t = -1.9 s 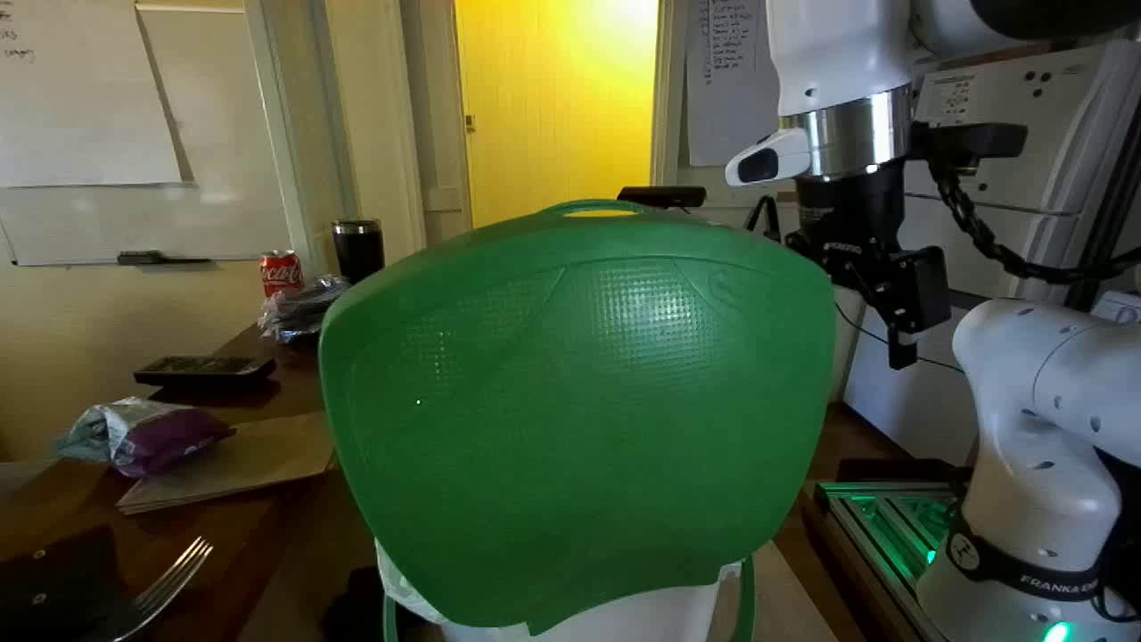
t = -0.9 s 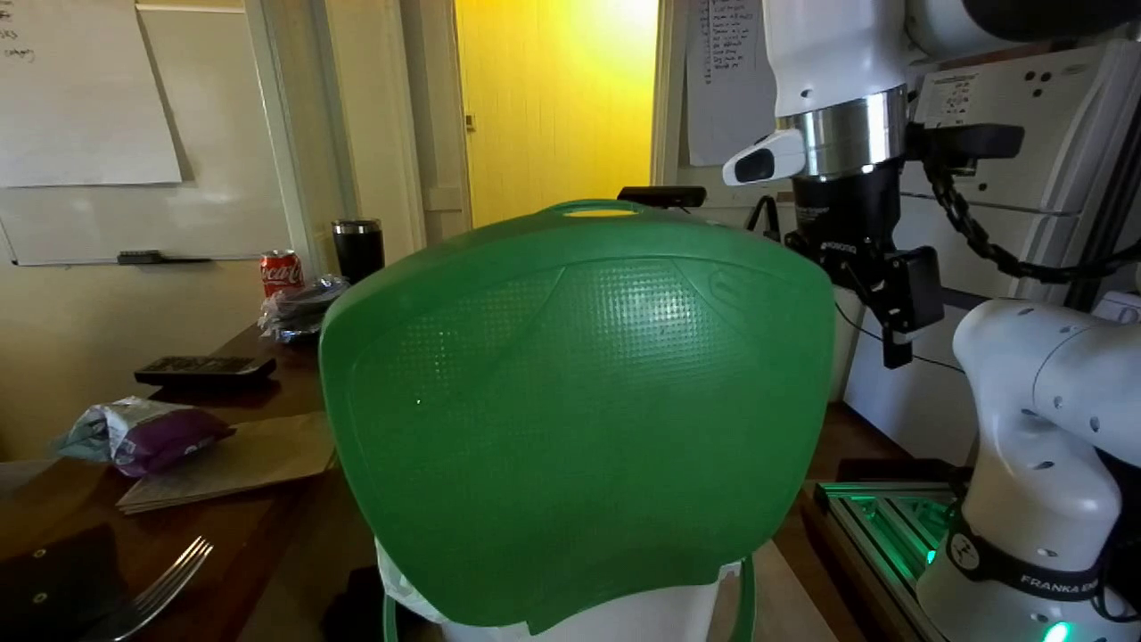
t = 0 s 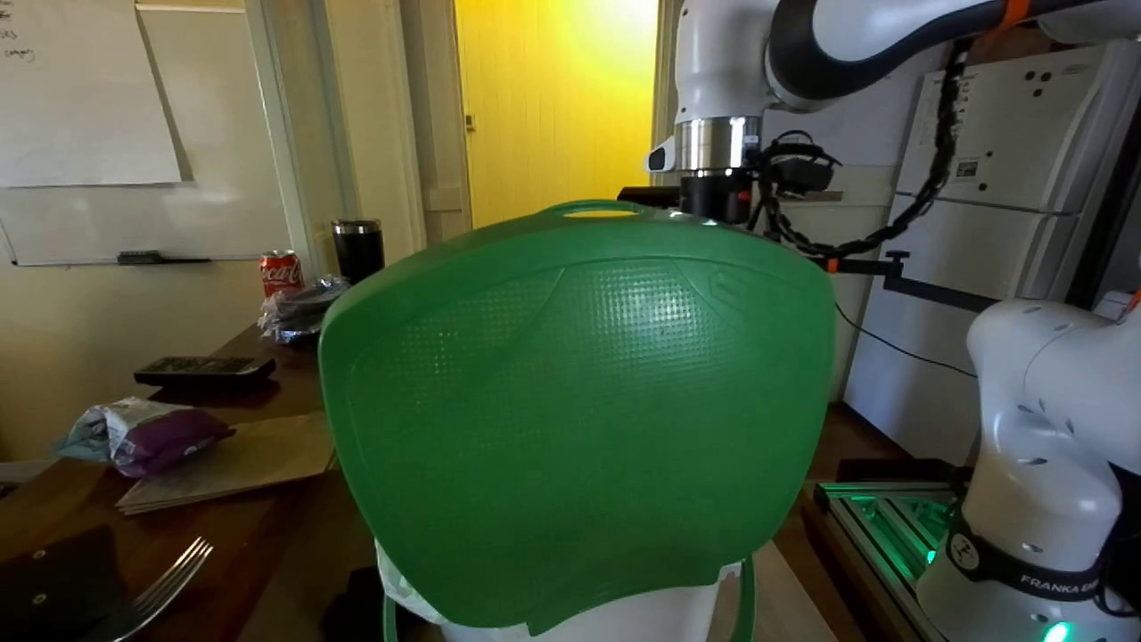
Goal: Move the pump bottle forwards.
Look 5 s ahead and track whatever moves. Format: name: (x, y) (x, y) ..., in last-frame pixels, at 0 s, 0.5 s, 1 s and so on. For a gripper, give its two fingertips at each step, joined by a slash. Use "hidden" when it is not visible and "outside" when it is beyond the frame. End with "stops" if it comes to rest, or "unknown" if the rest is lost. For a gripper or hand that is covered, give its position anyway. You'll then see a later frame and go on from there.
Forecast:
gripper: (710, 313)/(711, 334) (645, 299)/(628, 315) (633, 296)/(612, 312) (614, 312)/(571, 319) (565, 315)/(513, 314) (529, 320)/(475, 317) (509, 328)/(452, 326) (496, 334)/(436, 330) (488, 329)/(428, 324) (463, 344)/(403, 343) (438, 361)/(413, 362)

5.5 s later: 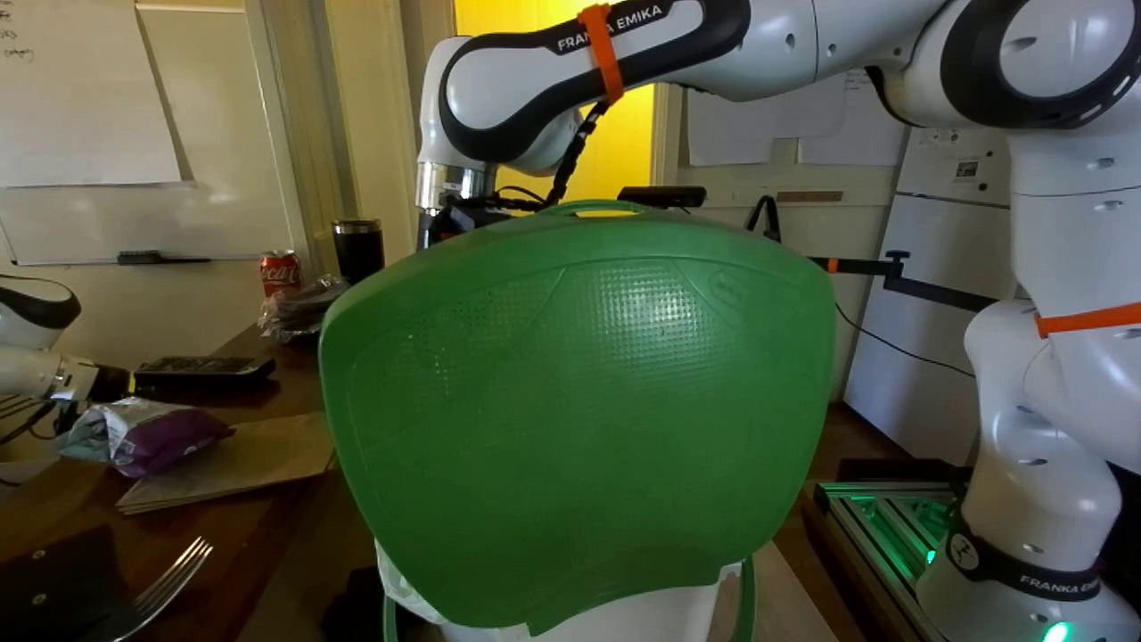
gripper: (458, 359)/(427, 365) (464, 360)/(428, 369) (463, 364)/(442, 371) (500, 368)/(480, 377) (516, 375)/(494, 385) (536, 386)/(512, 397) (561, 390)/(536, 399) (577, 392)/(552, 399) (586, 395)/(560, 402) stops

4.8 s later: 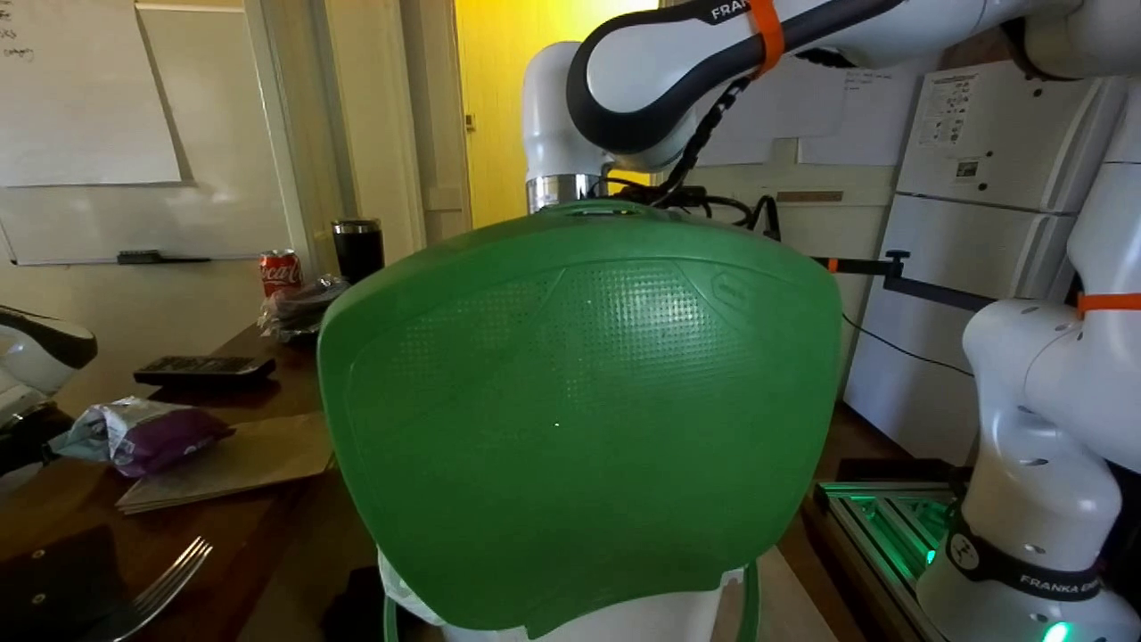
gripper: (592, 392)/(565, 396) (598, 396)/(570, 399) (600, 398)/(572, 401) (601, 395)/(573, 396) (602, 395)/(574, 396) (603, 394)/(575, 394) (629, 411)/(570, 416) (625, 419)/(578, 424) (625, 426)/(582, 430) (622, 431)/(580, 435) (625, 419)/(551, 426)

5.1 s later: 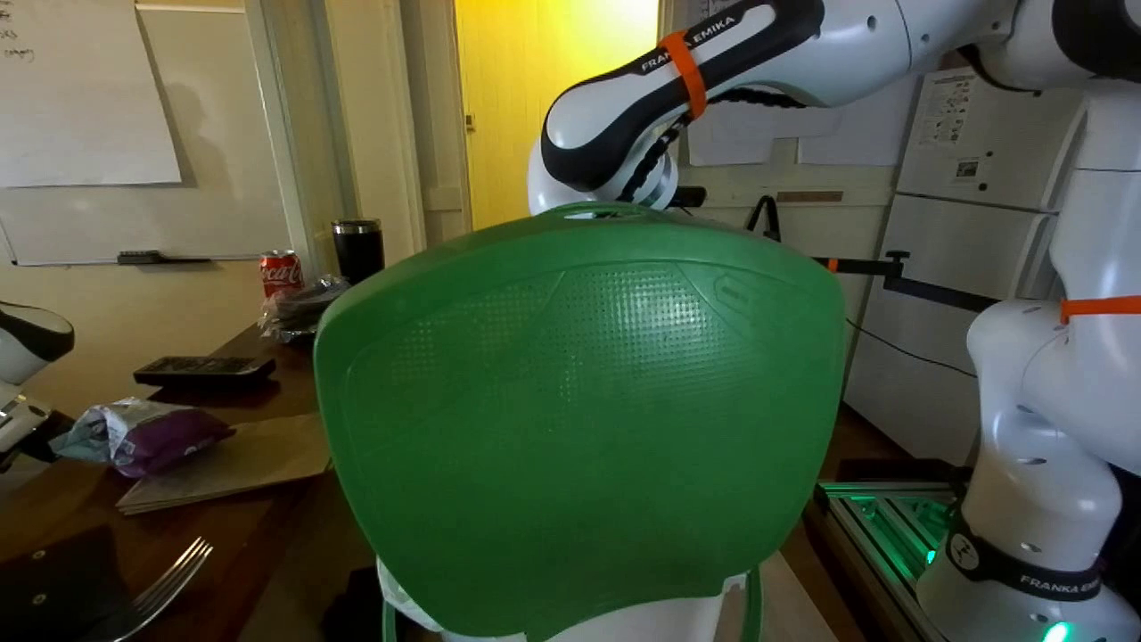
gripper: (624, 419)/(549, 426) (608, 413)/(533, 420) (583, 413)/(511, 420) (549, 383)/(481, 385) (535, 333)/(473, 327) (515, 323)/(491, 322) (521, 339)/(521, 339) (537, 339)/(536, 339) (552, 344)/(551, 344) (565, 354)/(564, 354) (567, 357)/(567, 357)

